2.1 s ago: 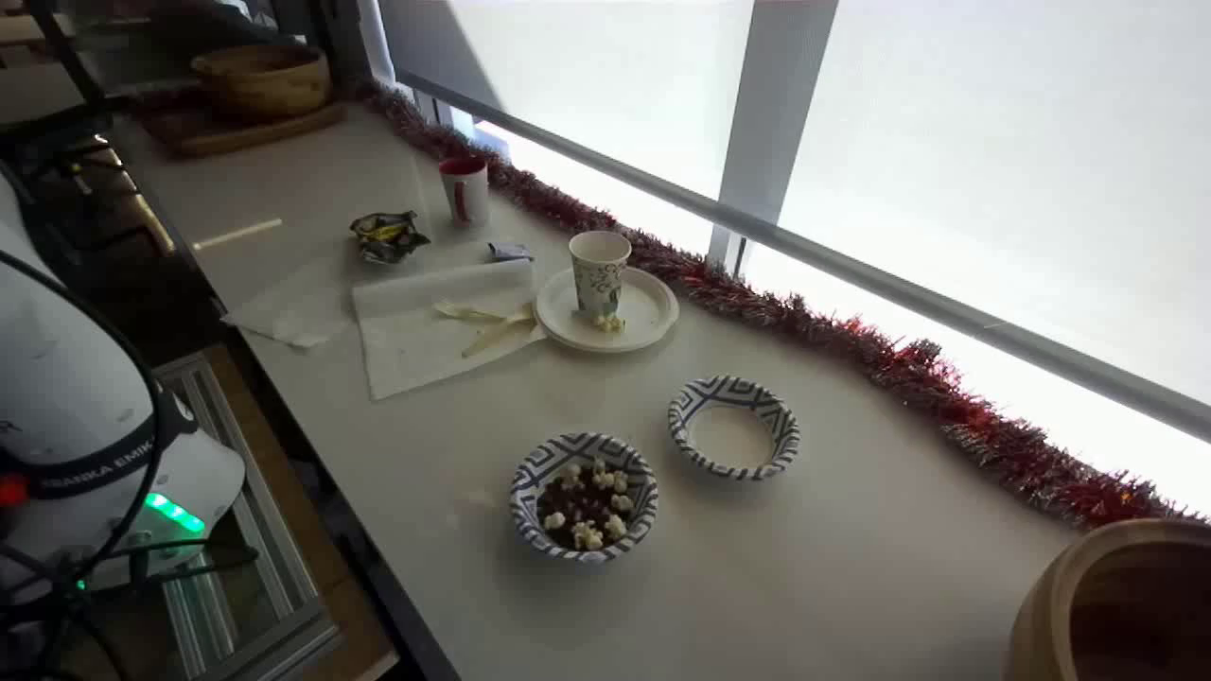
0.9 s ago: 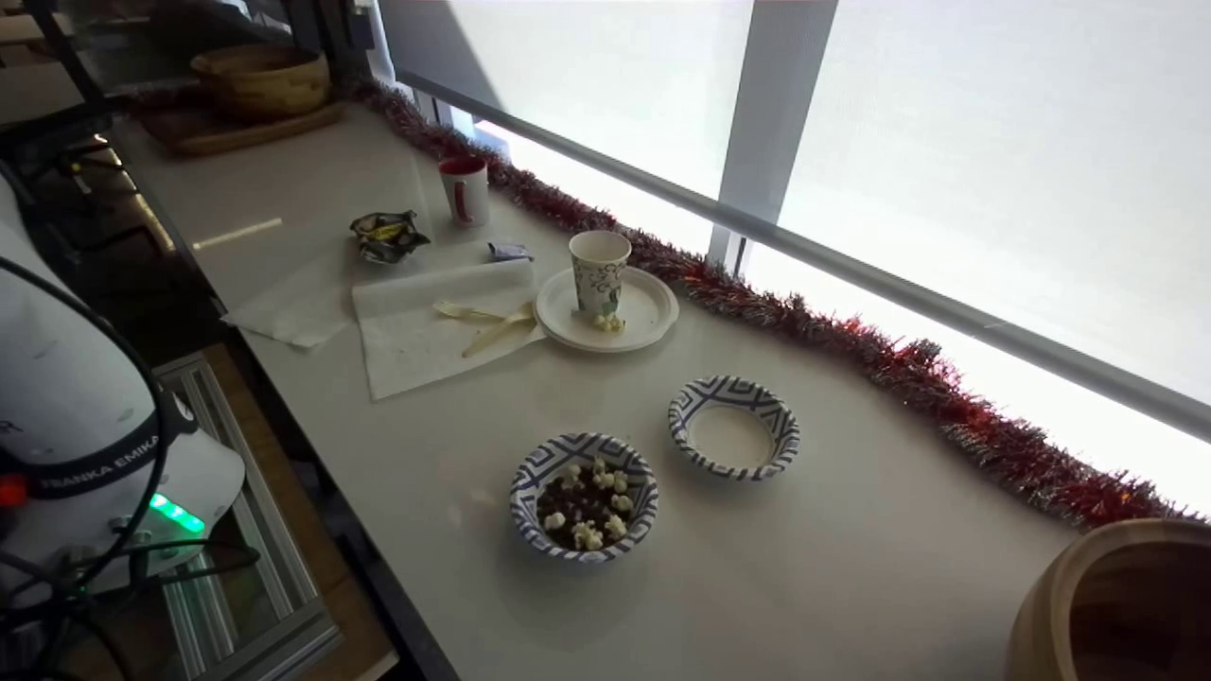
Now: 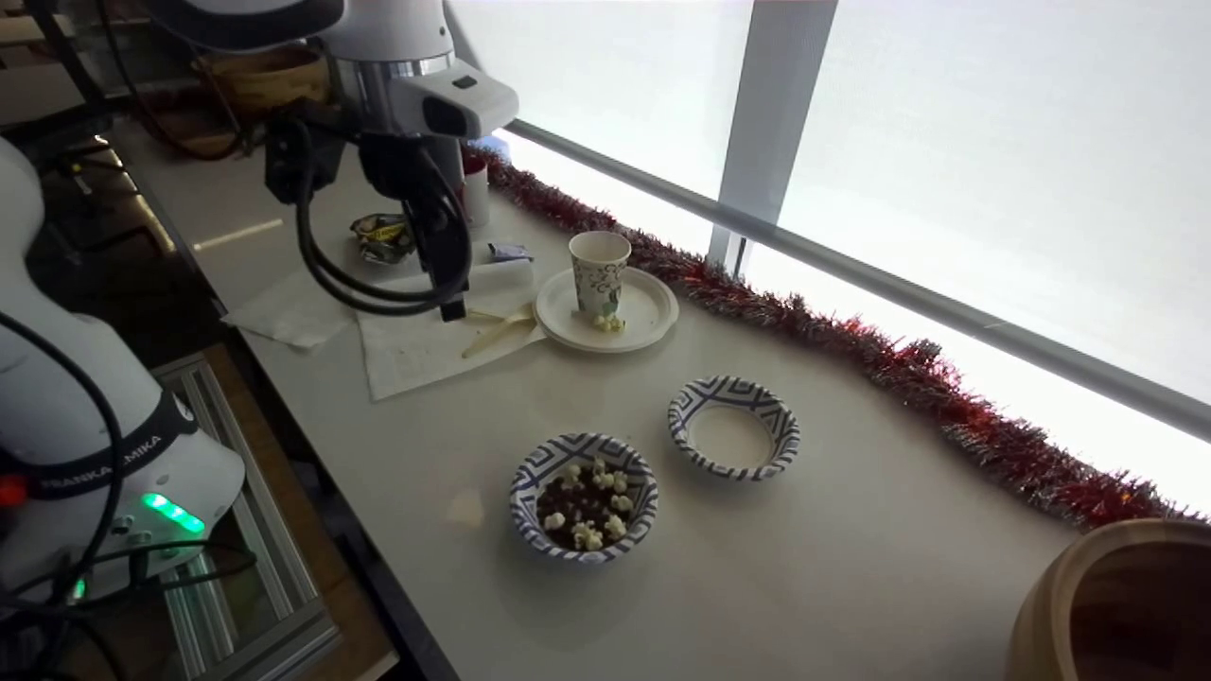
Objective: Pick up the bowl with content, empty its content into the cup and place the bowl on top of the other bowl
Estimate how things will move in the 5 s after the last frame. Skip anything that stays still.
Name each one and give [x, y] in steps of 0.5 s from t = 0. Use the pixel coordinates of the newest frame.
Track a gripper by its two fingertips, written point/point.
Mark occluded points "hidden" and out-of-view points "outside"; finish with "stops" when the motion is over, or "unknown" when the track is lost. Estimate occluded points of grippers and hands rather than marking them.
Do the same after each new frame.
blue patterned paper bowl: [583, 498] [583, 498] [583, 498] [583, 498] [583, 498] [583, 498] [583, 497] [584, 494] [588, 484] [590, 474] [590, 467]
popcorn and dark beans: [585, 505] [585, 505] [585, 505] [585, 505] [585, 505] [585, 505] [585, 505] [586, 502] [589, 492] [592, 483] [593, 477]
gripper: [456, 318]/[437, 274] [463, 321]/[443, 277] [524, 347]/[503, 311] [556, 408]/[540, 374] [568, 449]/[557, 413] [580, 463]/[573, 434] [585, 458]/[580, 436] [592, 454]/[587, 435] [600, 446]/[596, 429] stops

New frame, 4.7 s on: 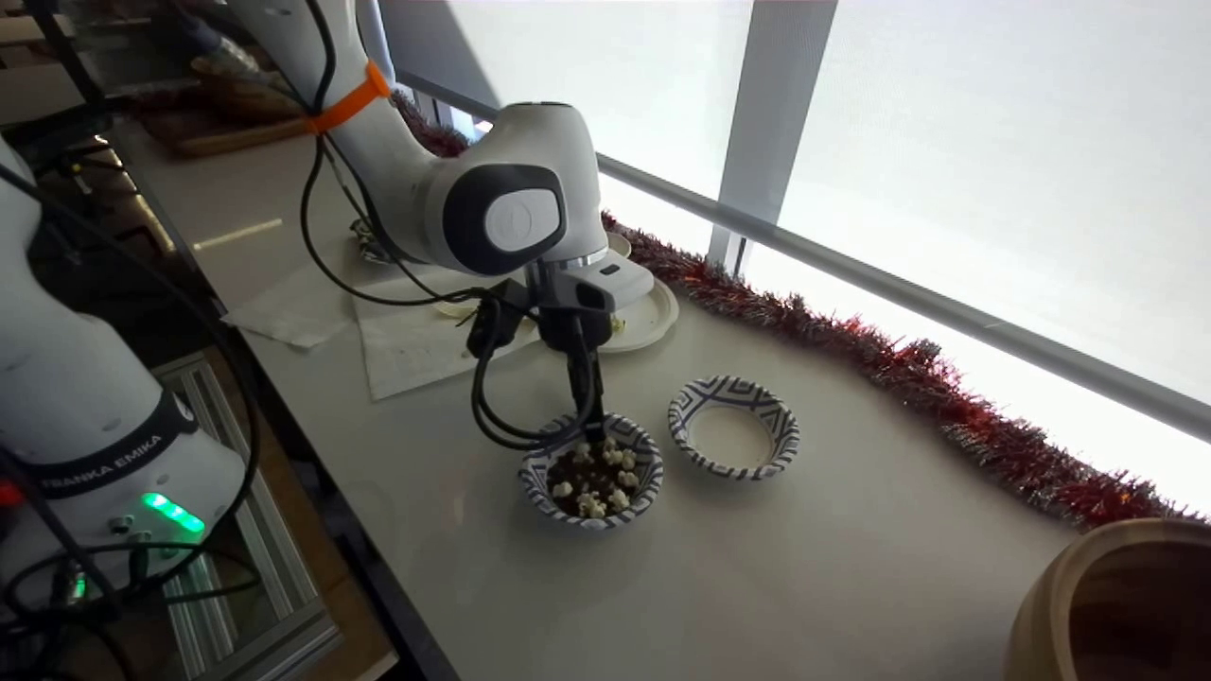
blue patterned paper bowl: [590, 471] [590, 466] [600, 450] [609, 389] [617, 321] [625, 256] [628, 233] [634, 205] [622, 166] [604, 161] [588, 158]
popcorn and dark beans: [592, 481] [594, 475] [601, 458] [609, 397] [618, 329] [627, 263] [630, 243] [635, 217] [624, 179] [606, 174] [591, 177]
gripper: [597, 439]/[595, 422] [596, 437]/[594, 421] [597, 425]/[596, 420] [614, 402]/[613, 400] [608, 340]/[607, 339] [594, 233]/[593, 232] [593, 225]/[592, 225] [602, 192]/[601, 191] [591, 155]/[590, 155] [576, 145]/[575, 144] [562, 136]/[560, 136]

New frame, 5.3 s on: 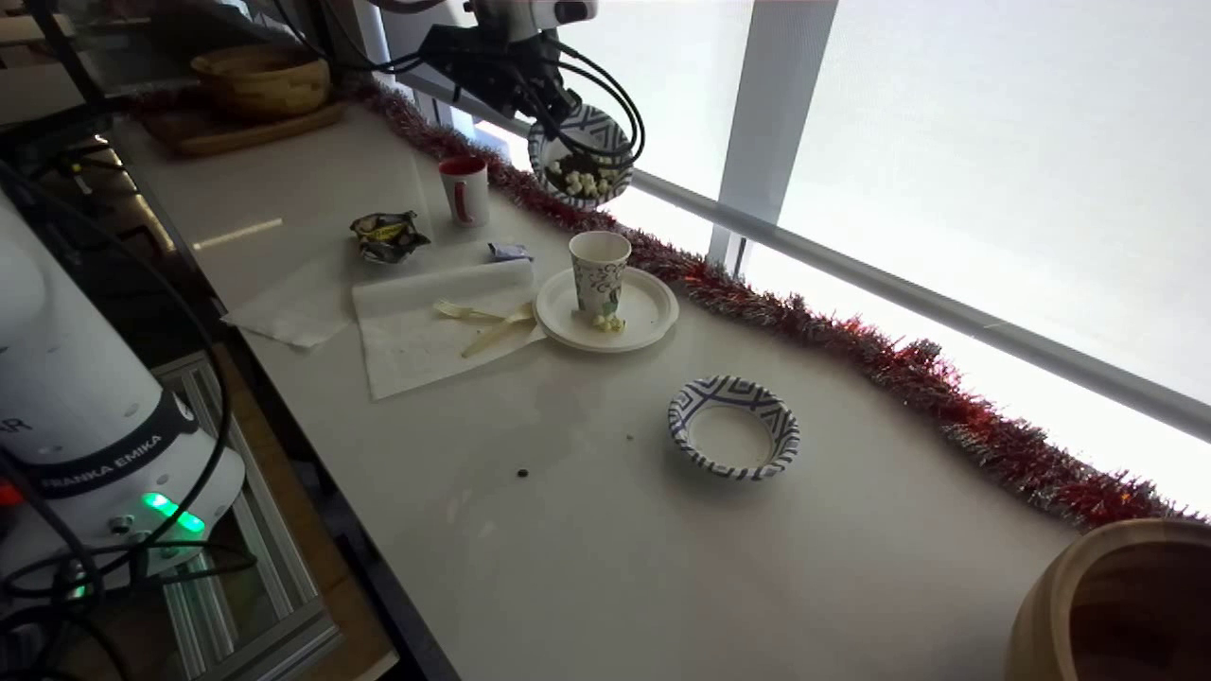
blue patterned paper bowl: [579, 157] [574, 169] [577, 181] [586, 185] stops
popcorn and dark beans: [583, 178] [578, 188] [582, 202] [589, 208] stops
gripper: [553, 137]/[552, 136] [548, 145]/[547, 144] [554, 158]/[553, 157] [564, 160]/[563, 159] [568, 156]/[567, 154] [570, 156]/[569, 155] [573, 155]/[573, 154] [569, 160]/[568, 158] [572, 156]/[571, 155] stops

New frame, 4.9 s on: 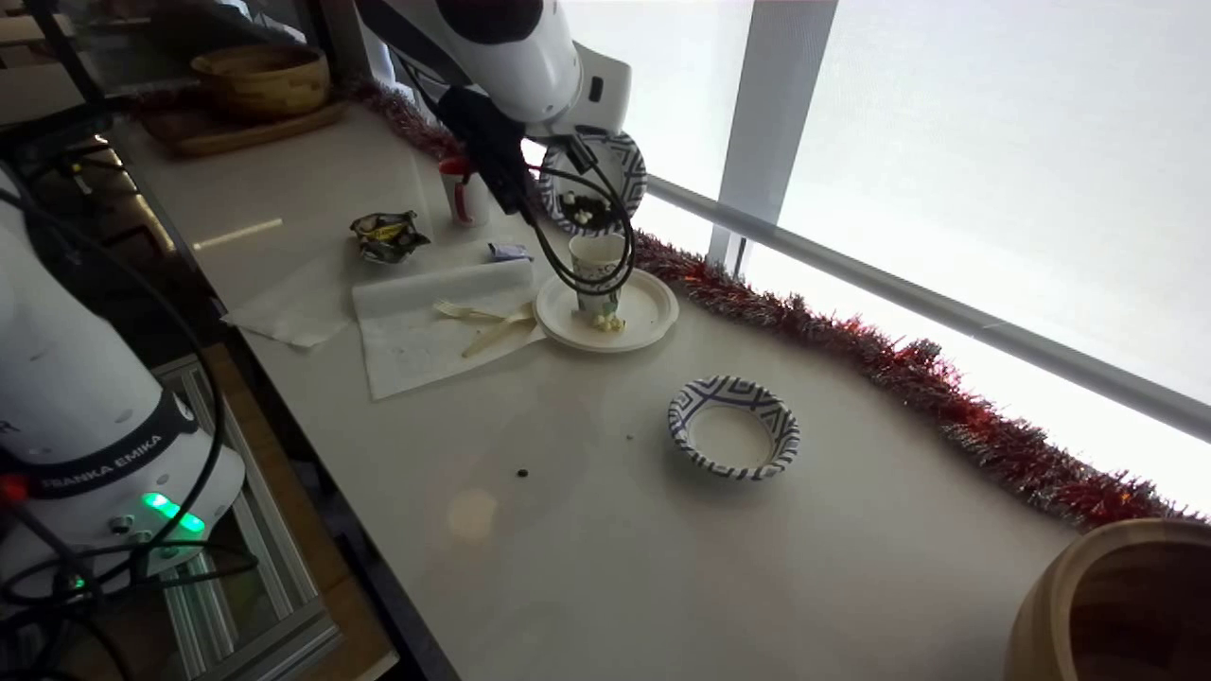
blue patterned paper bowl: [592, 180] [590, 178] [590, 175] [590, 173] [590, 170] [590, 167] [591, 164] [594, 159] [596, 156] [598, 152] [623, 150]
gripper: [570, 151]/[569, 149] [569, 147]/[568, 145] [569, 142]/[568, 141] [568, 138]/[567, 136] [570, 133]/[569, 131] [570, 132]/[569, 130] [568, 128]/[566, 126] [570, 126]/[569, 124] [565, 122]/[564, 120] [566, 122]/[565, 120] [596, 118]/[595, 116]

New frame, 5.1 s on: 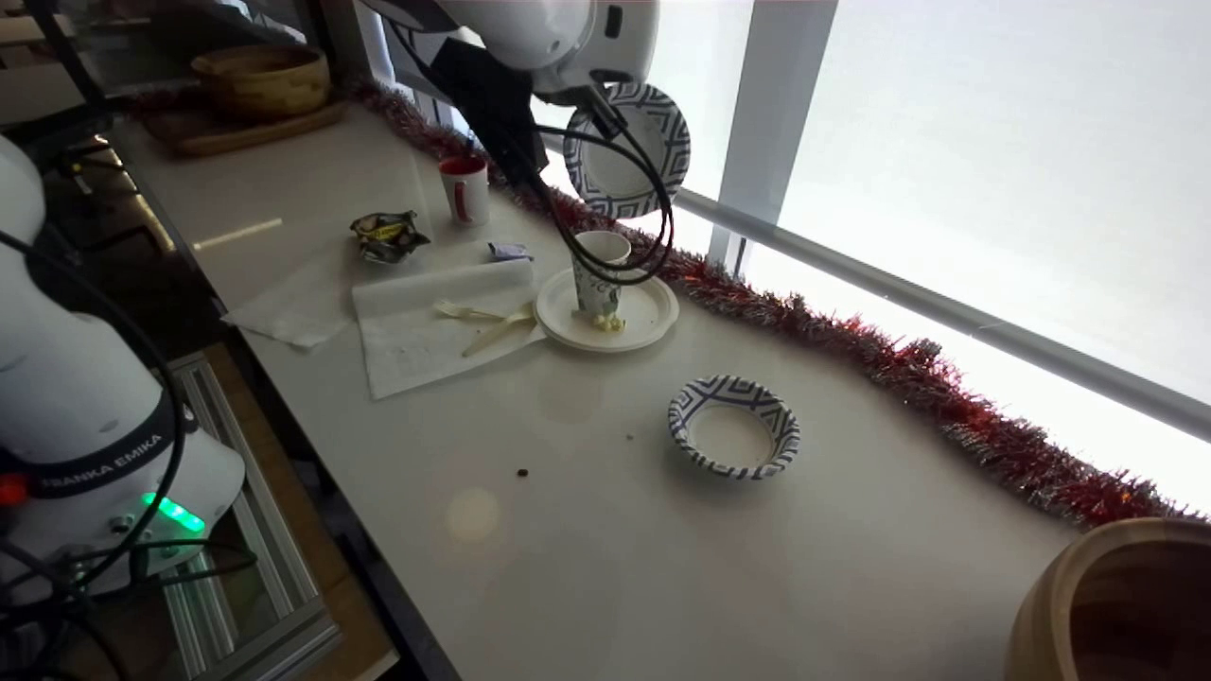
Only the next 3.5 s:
blue patterned paper bowl: [626, 149] [651, 259] [679, 406] [707, 488] [733, 431] [718, 371] [699, 367] [694, 397]
blue patterned paper bowl: [732, 428] [732, 428] [724, 420] [707, 406] [699, 404] stops
gripper: [600, 120]/[598, 118] [625, 231]/[623, 229] [652, 370]/[652, 369] [685, 488]/[684, 487] [704, 426]/[702, 426] [681, 350]/[679, 350] [673, 324]/[656, 321] [719, 281]/[672, 271]

